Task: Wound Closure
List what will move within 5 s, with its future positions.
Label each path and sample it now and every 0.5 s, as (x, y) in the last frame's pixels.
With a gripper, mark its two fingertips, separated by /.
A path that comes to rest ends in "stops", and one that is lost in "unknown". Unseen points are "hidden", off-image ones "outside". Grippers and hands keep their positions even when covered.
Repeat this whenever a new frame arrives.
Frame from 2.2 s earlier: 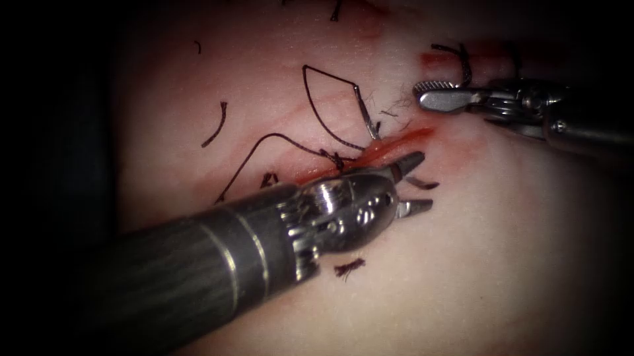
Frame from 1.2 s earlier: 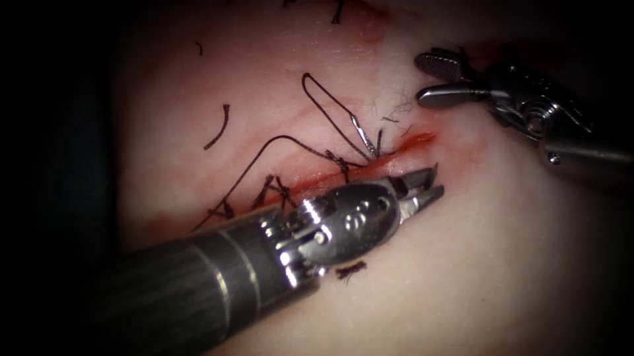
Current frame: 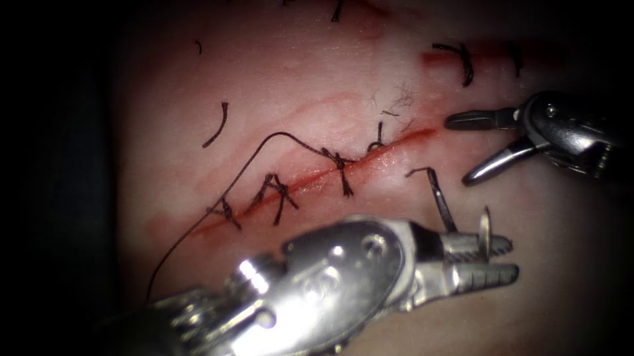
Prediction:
curved metal suture needle: (462, 227) (451, 292) (425, 292) (399, 292) (342, 275) (283, 243) (236, 202) (240, 203) (244, 206) stops
long black suture thread: (256, 172) (250, 178) (248, 176) (246, 173) (284, 155) (299, 149) (285, 158) (285, 158) (285, 158) (285, 164) (295, 189)
left gripper: (511, 244)/(518, 273) outside outside outside outside (310, 294)/(308, 322) (258, 248)/(257, 277) (263, 250)/(263, 277) (271, 253)/(270, 281) (275, 255)/(274, 282) (276, 255)/(275, 283)
right gripper: (445, 122)/(464, 181) (404, 148)/(420, 211) (402, 171)/(410, 206) (399, 194)/(399, 202) (390, 295)/(391, 298) (394, 293)/(397, 319) (406, 174)/(413, 242) (395, 169)/(404, 219) (394, 180)/(398, 204) (390, 204)/(392, 217) (386, 294)/(388, 304)

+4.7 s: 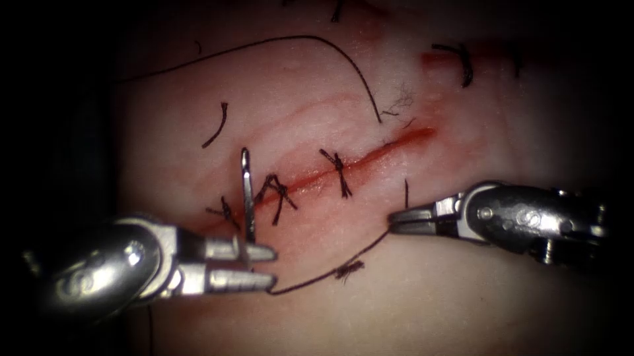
curved metal suture needle: (248, 210) (248, 210) (212, 186) (140, 150) (122, 140) (126, 142) (131, 144) (136, 147) stops
long black suture thread: (285, 168) (302, 203) (302, 188) (299, 198) (291, 188) (289, 186) (294, 195) (292, 210) (292, 214) stops
left gripper: (276, 255)/(275, 283) (275, 255)/(274, 283) (241, 228)/(241, 254) (175, 180)/(175, 204) (163, 168)/(164, 191) (168, 172)/(169, 196) (175, 174)/(175, 197) (180, 177)/(180, 200) (181, 179)/(182, 201) stops
right gripper: (388, 218)/(390, 228) (384, 345)/(386, 355) (343, 334)/(355, 355) (427, 192)/(433, 265) (396, 166)/(405, 229) (378, 188)/(380, 200) (381, 205)/(383, 216) (370, 294)/(373, 305) (391, 272)/(397, 303) (420, 218)/(430, 273) (432, 174)/(445, 245)

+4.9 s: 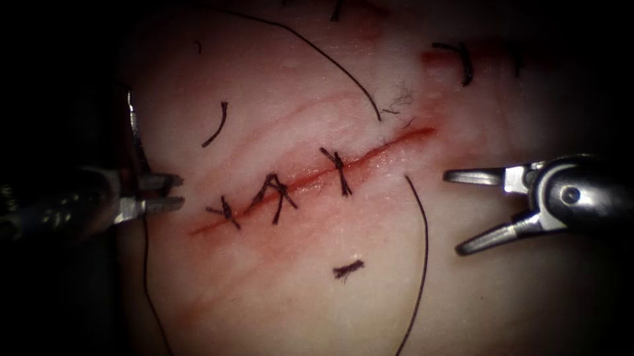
curved metal suture needle: (139, 149) (139, 149) (139, 149) (139, 149) (139, 149) (140, 150) (143, 151) (147, 151) (147, 151) (152, 150) (157, 149)
long black suture thread: (295, 218) (295, 218) (299, 218) (319, 236) (339, 255) (329, 256) (316, 252) (310, 252) (310, 252) (300, 249) (289, 246)
right gripper: (444, 175)/(457, 249) (384, 170)/(396, 229) (398, 183)/(400, 195) outside outside outside (477, 165)/(489, 233) (393, 140)/(394, 155) (377, 159)/(379, 169) (374, 167)/(376, 175) (378, 136)/(377, 158)

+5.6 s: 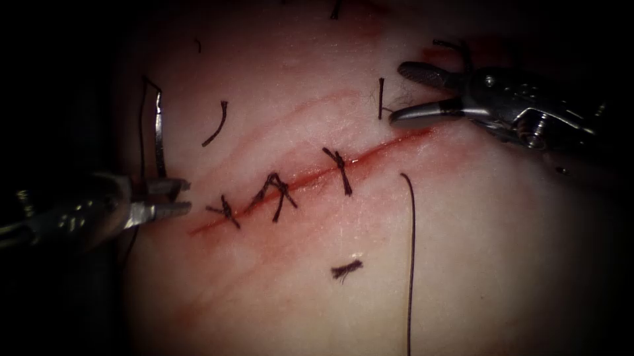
curved metal suture needle: (160, 149) (160, 149) (162, 149) (162, 149) (163, 149) (173, 150) (242, 115) (290, 120) (295, 139) stops
long black suture thread: (282, 242) (282, 242) (282, 242) (282, 240) (282, 234) (283, 229) (282, 223) (279, 217) stops
left gripper: (190, 185)/(190, 207) (190, 185)/(190, 207) (192, 185)/(192, 208) (192, 185)/(192, 208) (193, 185)/(193, 208) (195, 182)/(195, 206) (223, 98)/(224, 126) (252, 19)/(256, 46) (305, 71)/(303, 99) (381, 184)/(364, 217) (430, 276)/(403, 309)
right gripper: (398, 68)/(389, 119) (362, 76)/(352, 124) (367, 79)/(365, 88) (347, 72)/(345, 81) (343, 51)/(341, 60) (343, 29)/(333, 55) (400, 6)/(381, 41) (454, 5)/(436, 48) (471, 19)/(455, 73) (480, 38)/(466, 92) (482, 50)/(471, 104)

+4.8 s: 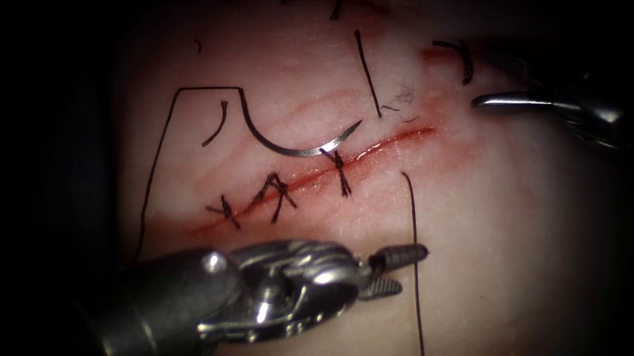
left gripper: (427, 252)/(401, 288) (434, 312)/(405, 340) outside (439, 331)/(434, 337) (429, 292)/(425, 298) (423, 260)/(420, 265) (425, 249)/(422, 254) (423, 250)/(420, 255) (423, 243)/(413, 259) (423, 234)/(405, 264) (423, 231)/(399, 270)
right gripper: (485, 49)/(473, 103) (477, 50)/(469, 105) (469, 58)/(466, 111) (468, 61)/(465, 114) (447, 100)/(450, 167) (407, 137)/(419, 207) (363, 156)/(381, 217) (363, 189)/(371, 212) (379, 181)/(384, 195) (400, 162)/(403, 175) (417, 145)/(419, 157)

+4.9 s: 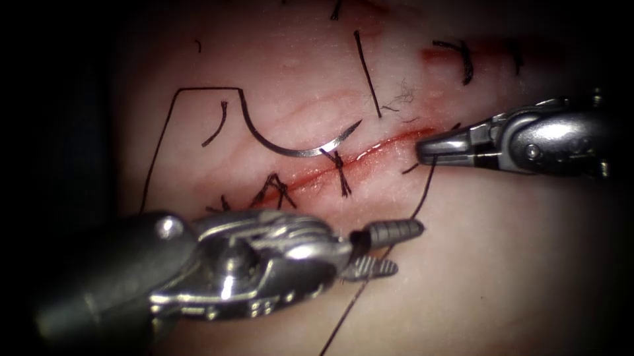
long black suture thread: (273, 208) (274, 208) (275, 208) (268, 208) (260, 203) (250, 196) (247, 194) (244, 186) (256, 182) (266, 185) (272, 192)
left gripper: (423, 227)/(398, 268) (421, 244)/(400, 277) (418, 260)/(401, 287) (395, 258)/(387, 272) (349, 257)/(346, 265) (289, 256)/(286, 264) (267, 264)/(264, 271) (283, 203)/(280, 211) (324, 160)/(321, 167) (349, 161)/(346, 168) (377, 167)/(374, 174)
right gripper: (417, 146)/(419, 158) (418, 139)/(420, 150) (419, 132)/(421, 142) (418, 134)/(420, 145) (432, 126)/(434, 140) (457, 110)/(459, 129) (398, 92)/(400, 105) (354, 116)/(357, 126) (344, 116)/(347, 126) (332, 103)/(335, 114) (325, 110)/(337, 143)

